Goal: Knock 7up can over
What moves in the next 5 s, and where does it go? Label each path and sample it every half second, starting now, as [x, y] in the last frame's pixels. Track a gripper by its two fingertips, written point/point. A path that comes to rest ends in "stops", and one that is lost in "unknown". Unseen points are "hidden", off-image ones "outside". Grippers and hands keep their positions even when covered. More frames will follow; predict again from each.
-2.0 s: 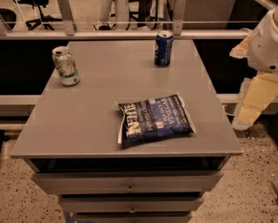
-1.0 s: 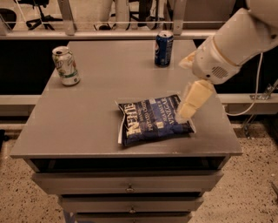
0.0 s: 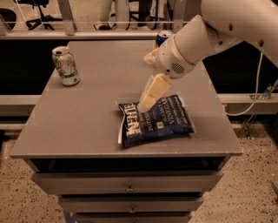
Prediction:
white and green 7up can: [66, 66] [66, 66] [66, 66] [66, 66] [66, 66] [66, 66] [65, 66] [69, 63] [74, 60] [81, 55] [90, 49]
robot gripper with yellow fingers: [142, 109]/[144, 59] [114, 100]/[120, 54] [100, 94]/[109, 51] [86, 86]/[102, 48] [68, 81]/[89, 46] [54, 80]/[77, 47] [46, 80]/[68, 50] [53, 76]/[70, 51] [59, 73]/[72, 52] [68, 70]/[77, 51] [79, 66]/[86, 46]

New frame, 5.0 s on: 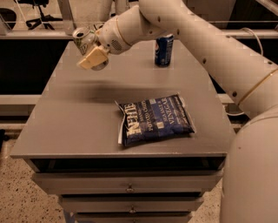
white and green 7up can: [90, 49] [96, 57] [98, 65] [97, 73] [96, 80] [97, 83] [92, 85] [91, 78] stops
robot gripper with yellow fingers: [79, 66]/[86, 46] [90, 76]/[93, 54] [95, 84]/[96, 63] [97, 92]/[98, 71] [97, 99]/[98, 77] [100, 102]/[99, 75] [104, 107]/[101, 66] [105, 106]/[102, 64] [109, 105]/[106, 63] [113, 99]/[108, 56] [124, 95]/[121, 50]

